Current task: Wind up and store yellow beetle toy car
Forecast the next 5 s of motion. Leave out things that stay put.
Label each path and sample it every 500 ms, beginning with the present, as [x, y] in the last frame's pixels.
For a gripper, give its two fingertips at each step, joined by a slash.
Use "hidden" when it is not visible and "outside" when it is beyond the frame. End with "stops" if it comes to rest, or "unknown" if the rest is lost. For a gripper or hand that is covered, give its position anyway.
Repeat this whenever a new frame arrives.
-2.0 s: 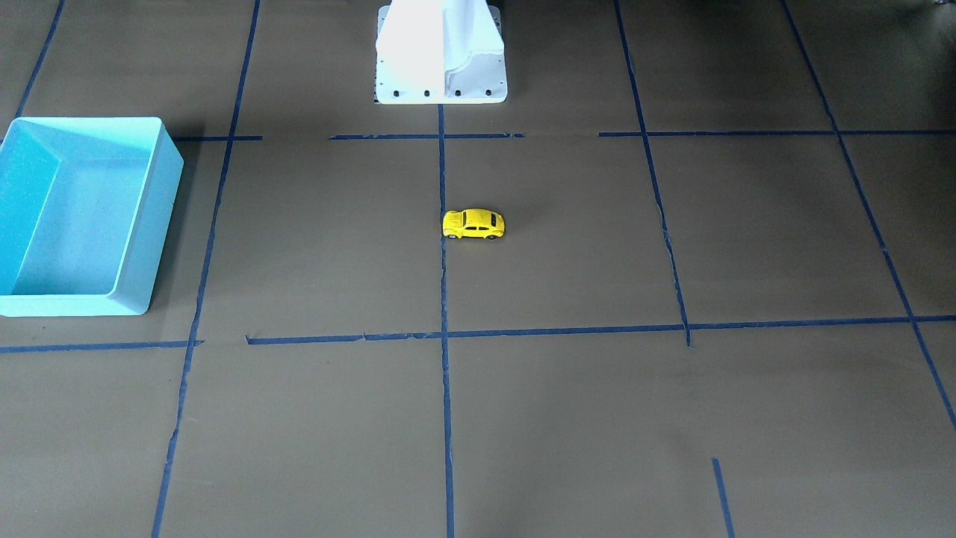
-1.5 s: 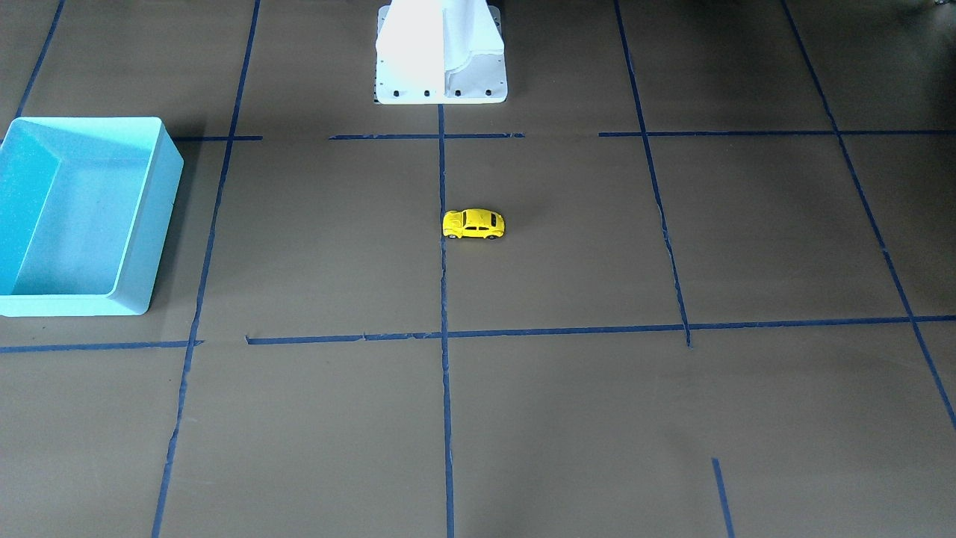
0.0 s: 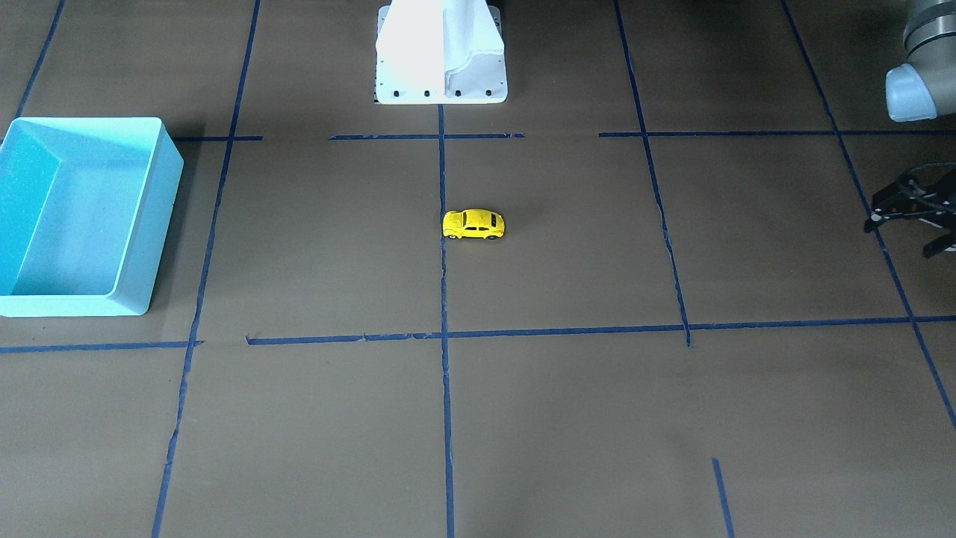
yellow beetle toy car: [474, 224] [474, 224] [474, 224] [474, 224] [474, 224] [474, 224] [474, 224] [474, 224] [473, 224] [466, 224] [446, 221]
robot's left gripper: [921, 252]/[866, 229] [791, 266]/[746, 230] [622, 245]/[595, 200] [506, 233]/[489, 186] [446, 209]/[430, 162] [452, 214]/[447, 168] [457, 227]/[455, 184] [459, 238]/[457, 196] [459, 242]/[457, 202] [455, 237]/[454, 214] [431, 232]/[432, 209]

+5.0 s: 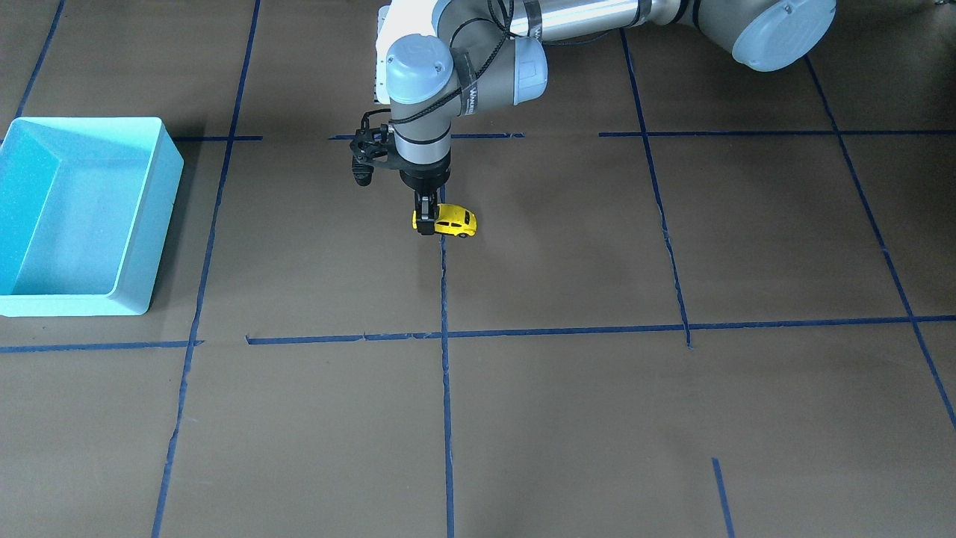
yellow beetle toy car: [445, 221] [443, 237] [440, 241] [436, 239] [435, 239] [435, 239] [437, 240] [439, 240] [441, 241] [444, 241] [455, 240]
robot's left gripper: [430, 232]/[430, 209] [423, 248]/[422, 224] [426, 257]/[424, 232] [421, 252]/[421, 228] [421, 254]/[420, 230] [420, 251]/[419, 227] [420, 253]/[419, 229] [421, 254]/[421, 230] [425, 252]/[424, 229] [426, 252]/[426, 229] [437, 255]/[437, 231]

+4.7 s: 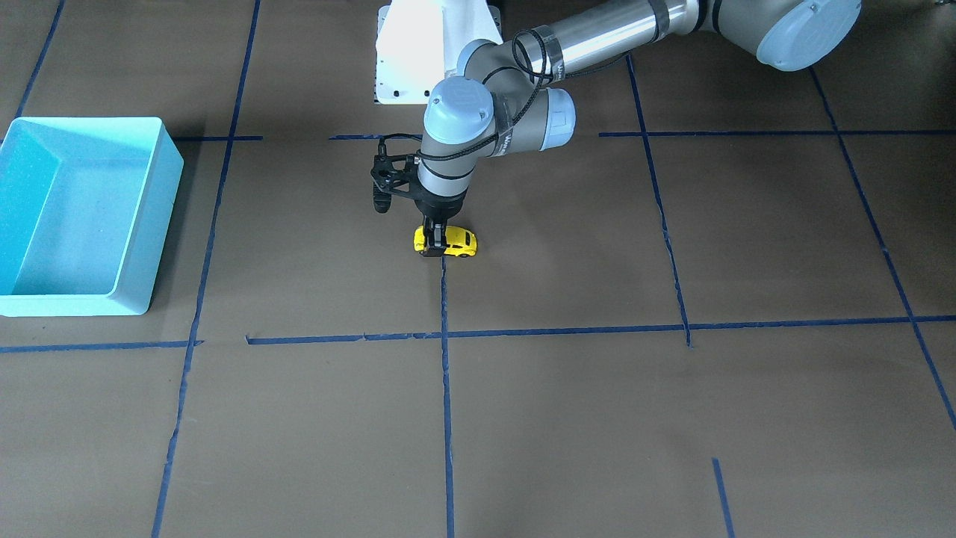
yellow beetle toy car: [445, 241] [462, 239] [480, 240] [491, 240] [486, 238] [480, 237] [414, 234] [312, 231] [211, 227] stops
robot's left gripper: [429, 253]/[428, 230] [443, 254]/[442, 231] [462, 252]/[461, 229] [482, 254]/[480, 232] [493, 253]/[491, 230] [496, 256]/[494, 223] [497, 258]/[494, 217] [498, 258]/[495, 217] [501, 258]/[498, 217] [519, 267]/[513, 225] [566, 288]/[552, 245]

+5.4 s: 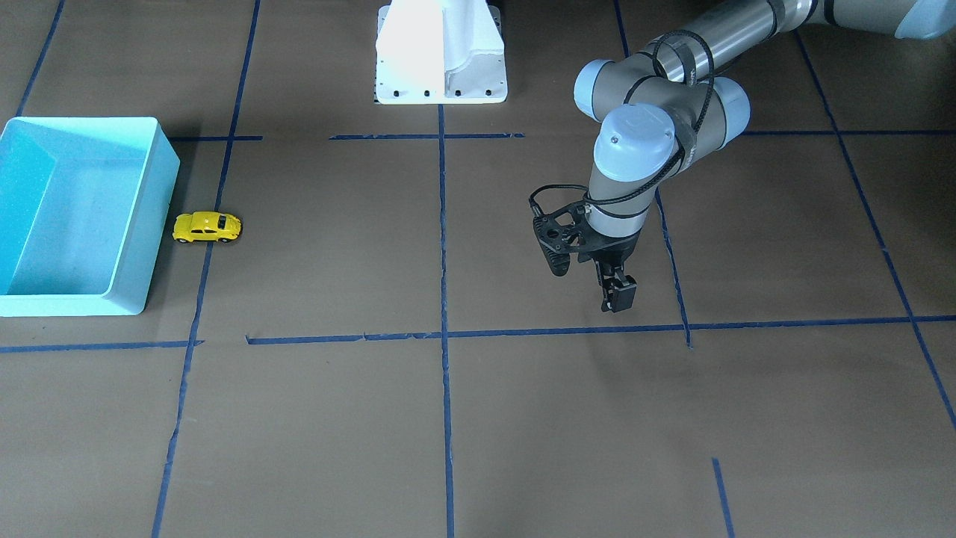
yellow beetle toy car: [206, 227] [206, 227] [206, 227] [206, 227] [206, 227] [206, 227] [207, 228] [209, 228] [184, 207] [143, 174] [111, 192]
robot's left gripper: [605, 306]/[584, 262] [661, 310]/[633, 267] [788, 309]/[745, 270] [902, 261]/[850, 232] outside/[917, 214] outside outside outside outside stops
robot's right gripper: outside outside [79, 175]/[20, 215] [163, 176]/[124, 221] [196, 181]/[171, 225] [212, 202]/[191, 245] [215, 211]/[196, 252] [216, 220]/[204, 246] [217, 199]/[207, 221] [154, 166]/[141, 189] [62, 159]/[51, 183]

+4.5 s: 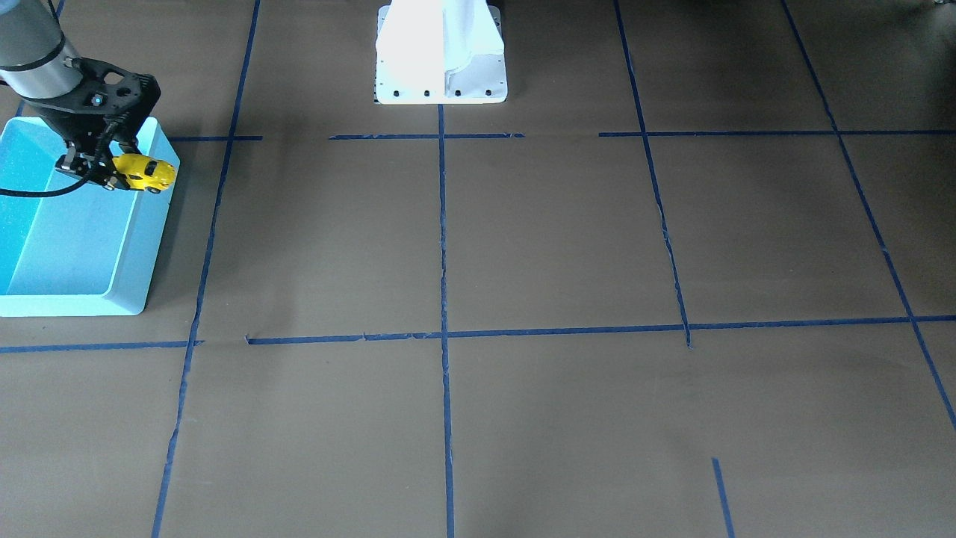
yellow beetle toy car: [140, 172] [110, 193] [79, 214] [73, 226] [80, 232] [86, 239] stops
robot's right gripper: [148, 165]/[135, 189] [60, 160]/[49, 184] [62, 204]/[50, 226] [85, 226]/[74, 248] [94, 234]/[84, 256] [96, 232]/[84, 258] [97, 207]/[75, 254] [44, 183]/[6, 232] outside outside outside

